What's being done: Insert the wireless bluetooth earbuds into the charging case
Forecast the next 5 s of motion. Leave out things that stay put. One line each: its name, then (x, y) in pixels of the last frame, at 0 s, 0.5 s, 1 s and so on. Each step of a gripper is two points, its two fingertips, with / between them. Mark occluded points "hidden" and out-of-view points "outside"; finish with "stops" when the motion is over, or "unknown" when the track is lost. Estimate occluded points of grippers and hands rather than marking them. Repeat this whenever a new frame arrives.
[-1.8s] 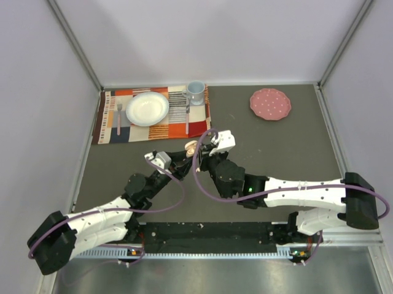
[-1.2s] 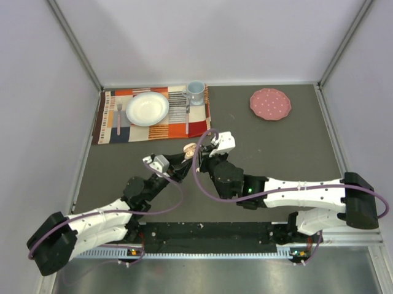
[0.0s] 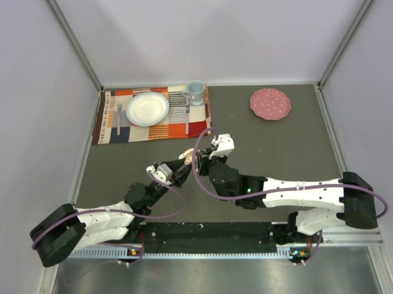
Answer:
robot's right gripper: (199, 151)/(200, 151) (200, 146)/(201, 146) (198, 147)/(199, 146) (195, 147)/(196, 146) (193, 150)/(195, 149) (193, 149)/(194, 148) stops

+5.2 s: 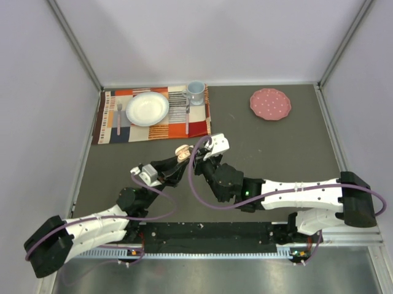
robot's right gripper: (191, 147)/(193, 147) (189, 150)/(192, 149) (182, 156)/(192, 149) (205, 141)/(215, 139) (199, 151)/(208, 149) (193, 149)/(203, 146) (192, 151)/(203, 147) (193, 147)/(204, 143) (192, 147)/(203, 143) (195, 145)/(205, 141) (195, 144)/(206, 141)

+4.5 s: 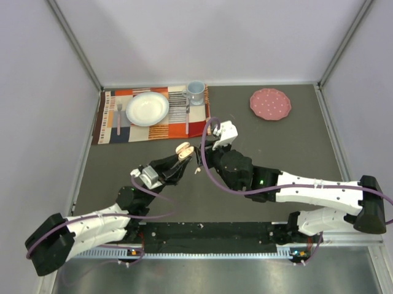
pink charging case: (185, 150) (184, 149) (184, 149) (185, 148) (185, 148) (187, 150) (188, 150) (187, 150) (187, 151) (186, 149) (177, 147)
pink earbud: (190, 149) (190, 149) (190, 148) (190, 148) (190, 147) (191, 152) (192, 151) (192, 151) (191, 151) (190, 150) (181, 146)
robot's right gripper: (195, 145)/(205, 141) (195, 144)/(206, 141) (195, 145)/(205, 142) (197, 144)/(207, 141) (196, 146)/(206, 143) (192, 147)/(202, 143) (195, 142)/(204, 139) (194, 143)/(202, 141) (193, 145)/(200, 143) (197, 147)/(206, 145) (215, 132)/(228, 133)

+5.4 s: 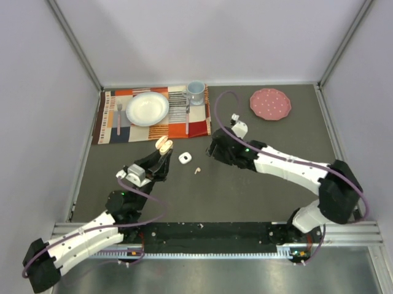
pink earbud: (198, 170) (198, 170) (198, 170) (198, 170) (198, 171) (198, 171) (197, 171) (196, 171) (201, 166) (207, 156) (210, 140)
robot's left gripper: (167, 146)/(172, 149) (161, 147)/(167, 149) (158, 147)/(163, 149) (158, 148)/(164, 150) (158, 148)/(164, 150) (159, 148)/(164, 150) (158, 148)/(164, 150) (158, 148)/(164, 150) (158, 148)/(163, 150) (162, 148)/(167, 150) (171, 147)/(176, 150)
robot's right gripper: (208, 151)/(220, 155) (197, 156)/(206, 162) (196, 167)/(203, 172) (198, 167)/(203, 171) (199, 168)/(203, 172) (199, 169)/(203, 172) (199, 169)/(202, 172) (197, 170)/(199, 172) (198, 169)/(199, 170) (209, 150)/(211, 151) (214, 136)/(216, 136)

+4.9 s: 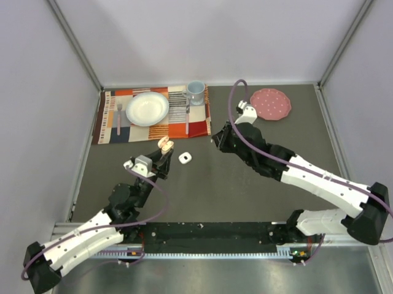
pink charging case: (166, 145) (176, 146) (185, 149) (188, 150) (187, 149) (187, 149) (187, 150) (187, 150) (187, 151) (198, 157) (204, 160)
pink earbud: (170, 144) (180, 146) (190, 149) (192, 151) (191, 151) hidden hidden hidden (192, 152) (203, 158) (208, 161)
pink earbud: (212, 140) (205, 138) (196, 142) (192, 145) (188, 149) (186, 152) (185, 154) (185, 155) (185, 156) (195, 161) (201, 162)
robot's left gripper: (167, 147)/(172, 149) (177, 149)/(182, 152) (188, 151)/(192, 155) (190, 151)/(194, 155) (190, 151)/(194, 155) (189, 151)/(193, 156) (188, 151)/(192, 155) (186, 149)/(190, 153) (187, 151)/(191, 155) (199, 159)/(202, 165) (204, 159)/(207, 165)
robot's right gripper: (214, 136)/(216, 136) (207, 135)/(209, 134) (198, 140)/(200, 139) (193, 144)/(194, 143) (189, 148)/(191, 147) (187, 150)/(189, 149) (186, 151)/(188, 150) (182, 150)/(190, 145) (190, 140)/(208, 133) (200, 136)/(217, 133) (199, 144)/(215, 142)

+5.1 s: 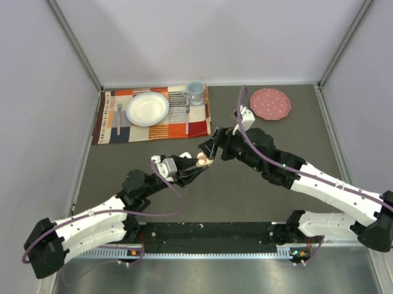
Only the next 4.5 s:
pink charging case: (204, 160) (211, 160) (218, 159) (222, 160) (221, 162) (218, 163) stops
robot's left gripper: (205, 159)/(207, 165) (202, 154)/(205, 159) (210, 161)/(213, 164) (225, 163)/(228, 164) (221, 163)/(224, 163) (217, 164)/(220, 164) (214, 165)/(220, 164) (205, 162)/(219, 162) (196, 145)/(212, 149) (177, 139)/(196, 144)
robot's right gripper: (200, 145)/(216, 143) (208, 145)/(224, 143) (235, 139)/(254, 142) (240, 140)/(258, 143) (243, 141)/(262, 145) (243, 141)/(262, 145) (243, 142)/(262, 145) (243, 142)/(263, 146) (253, 139)/(273, 145) (260, 142)/(279, 150)

